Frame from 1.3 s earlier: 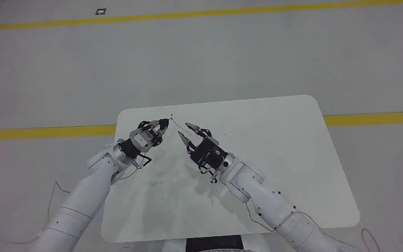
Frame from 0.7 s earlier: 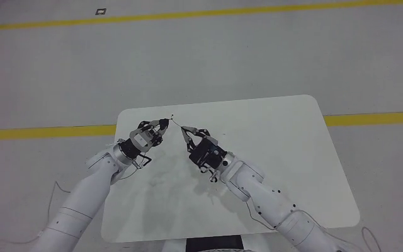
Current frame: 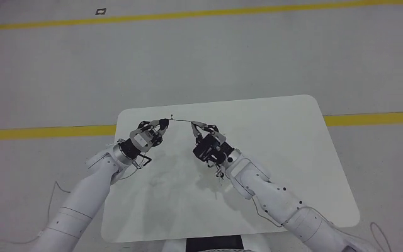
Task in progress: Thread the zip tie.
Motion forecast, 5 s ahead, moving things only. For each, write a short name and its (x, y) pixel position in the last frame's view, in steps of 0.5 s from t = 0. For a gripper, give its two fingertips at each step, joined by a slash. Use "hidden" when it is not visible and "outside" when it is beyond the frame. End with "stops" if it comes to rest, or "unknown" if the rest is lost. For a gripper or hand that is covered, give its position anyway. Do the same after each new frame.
black zip tie: (181, 120) (179, 127) (177, 128) (179, 126) stops
robot's right gripper: (191, 122)/(192, 121) (186, 133)/(186, 132) (184, 138)/(184, 137) (191, 134)/(191, 134) (181, 148)/(204, 119) (178, 129)/(185, 122) (178, 127)/(182, 122) (179, 125)/(179, 124) (179, 125)/(180, 124) (181, 131)/(181, 131) (188, 128)/(189, 128)

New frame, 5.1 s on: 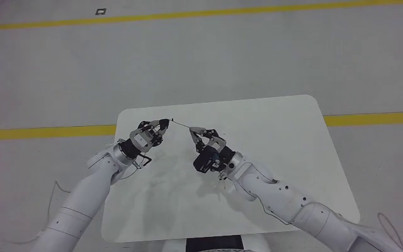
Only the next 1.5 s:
robot's right gripper: (190, 127)/(190, 127) (209, 121)/(209, 121) (218, 120)/(230, 111) (226, 124)/(260, 100)

